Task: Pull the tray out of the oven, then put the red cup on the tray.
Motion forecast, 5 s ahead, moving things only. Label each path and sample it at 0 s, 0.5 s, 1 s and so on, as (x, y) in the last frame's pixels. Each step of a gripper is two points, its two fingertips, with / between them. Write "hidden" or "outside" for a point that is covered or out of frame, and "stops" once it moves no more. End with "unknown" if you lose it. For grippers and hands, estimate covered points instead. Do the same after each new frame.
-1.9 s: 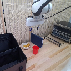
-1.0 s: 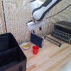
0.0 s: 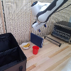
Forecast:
gripper: (45, 27)/(40, 31) (47, 26)/(43, 30) (50, 24)/(46, 29) (53, 24)/(50, 29) (56, 24)/(53, 30) (57, 26)/(54, 31) (59, 28)/(56, 32) (62, 29)/(59, 34) (63, 31)/(60, 35) (62, 33)/(61, 34) (62, 33)/(62, 33)

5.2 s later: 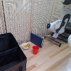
oven tray: (65, 31) (63, 33) (61, 33) stops
gripper: (62, 33)/(62, 33) (58, 34)/(58, 35) (56, 35)/(56, 36) (56, 33)/(54, 37) (54, 27)/(52, 32) (55, 22)/(52, 28) (55, 20)/(52, 26) (54, 22)/(50, 27) (48, 25)/(44, 29) (43, 27)/(38, 30) (39, 28)/(33, 30)

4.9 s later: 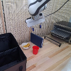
red cup: (36, 50) (36, 50) (36, 50) (36, 50) (36, 50) (36, 50) (36, 50) (36, 49) (37, 49) (36, 44) (35, 38)
gripper: (40, 28)/(34, 30) (39, 29)/(33, 31) (41, 31)/(35, 33) (42, 35)/(37, 37) (43, 39)/(38, 42) (44, 42)/(38, 44) (43, 46)/(38, 47) (43, 47)/(39, 49) (41, 48)/(40, 48) (39, 43)/(38, 43) (38, 39)/(37, 39)

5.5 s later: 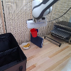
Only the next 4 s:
red cup: (34, 33) (35, 26) (39, 21) (45, 18) (50, 18) (55, 20) (59, 23) (61, 28) (59, 30)
gripper: (37, 32)/(37, 32) (37, 25)/(37, 25) (41, 21)/(41, 21) (48, 18)/(47, 18) (53, 18)/(53, 18) (58, 20)/(58, 20) (63, 23)/(62, 23) (64, 28)/(64, 28) (62, 31)/(61, 30)

